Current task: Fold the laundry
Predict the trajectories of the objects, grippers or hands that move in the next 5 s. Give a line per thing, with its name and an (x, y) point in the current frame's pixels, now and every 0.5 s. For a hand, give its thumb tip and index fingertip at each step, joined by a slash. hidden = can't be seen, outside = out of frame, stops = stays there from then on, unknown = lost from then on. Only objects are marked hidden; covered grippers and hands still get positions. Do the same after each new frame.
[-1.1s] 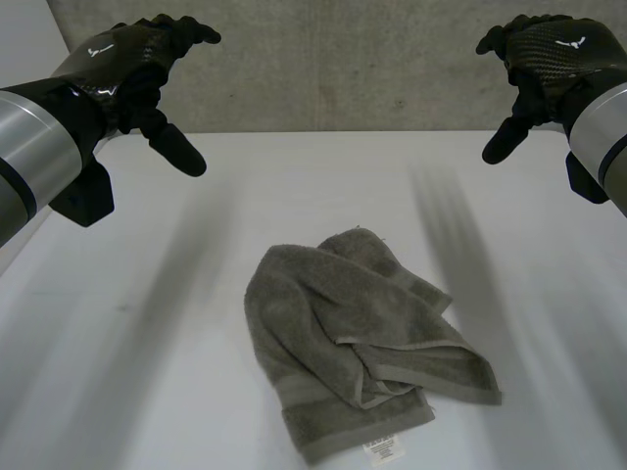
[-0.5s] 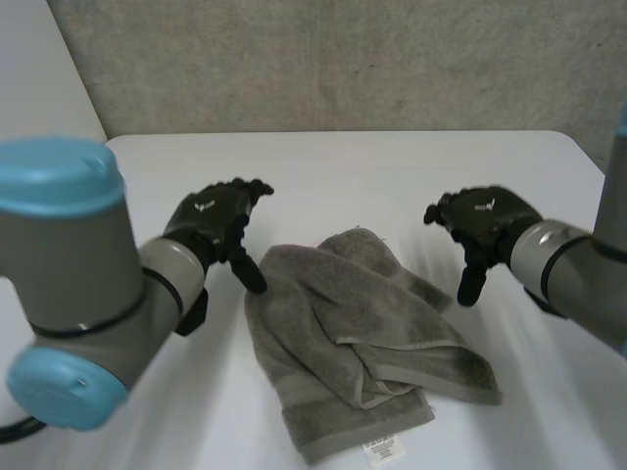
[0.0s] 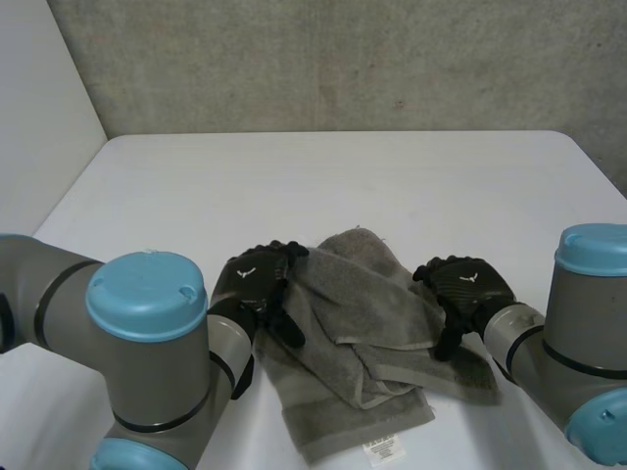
gray towel: (360, 343) (366, 334) (381, 309) (379, 300) (371, 236) (363, 171) (354, 129) (339, 179) (324, 229) (344, 221) (364, 212)
left robot hand: (298, 343)/(307, 253) (289, 309)/(299, 277) (298, 305)/(316, 229) (356, 381)/(378, 280) (309, 269)/(328, 197) (262, 158)/(278, 114) (225, 93)/(240, 65) (226, 216)/(247, 158) (228, 339)/(255, 250) (200, 284)/(220, 224) (172, 229)/(185, 197)
right robot hand: (442, 356)/(415, 278) (444, 293)/(437, 271) (486, 214)/(474, 194) (484, 213)/(475, 191) (498, 147)/(491, 125) (512, 82)/(508, 59) (520, 47)/(517, 24) (503, 136)/(496, 112) (486, 224)/(475, 201) (503, 210)/(490, 186) (519, 195)/(505, 171)

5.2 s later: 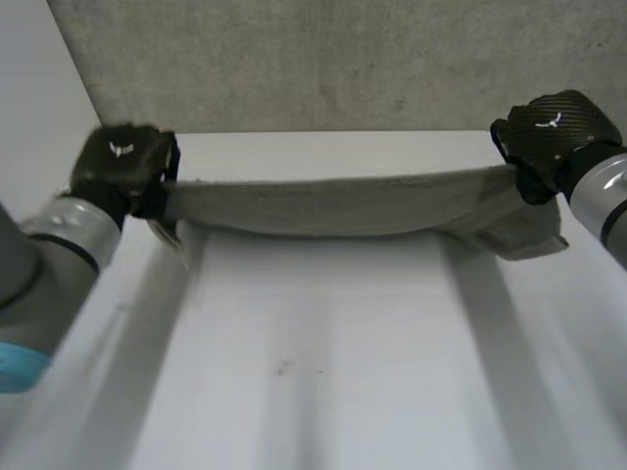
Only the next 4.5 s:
gray towel: (372, 209) (354, 125) (335, 41) (328, 149) (324, 305) (337, 280) (336, 268) (338, 269) (351, 271) (363, 274)
left robot hand: (161, 207)/(170, 187) (150, 127)/(158, 106) (138, 47)/(146, 26) (155, 185)/(166, 164) (179, 377)/(194, 357) (203, 246)/(222, 217) (206, 248)/(238, 185) (200, 271)/(235, 181) (199, 273)/(233, 181) (197, 270)/(230, 177)
right robot hand: (526, 189)/(511, 165) (531, 116)/(520, 93) (535, 43)/(529, 20) (542, 151)/(529, 129) (549, 304)/(526, 284) (490, 244)/(474, 217) (493, 255)/(472, 209) (524, 287)/(504, 247) (515, 246)/(501, 223) (483, 199)/(470, 176)

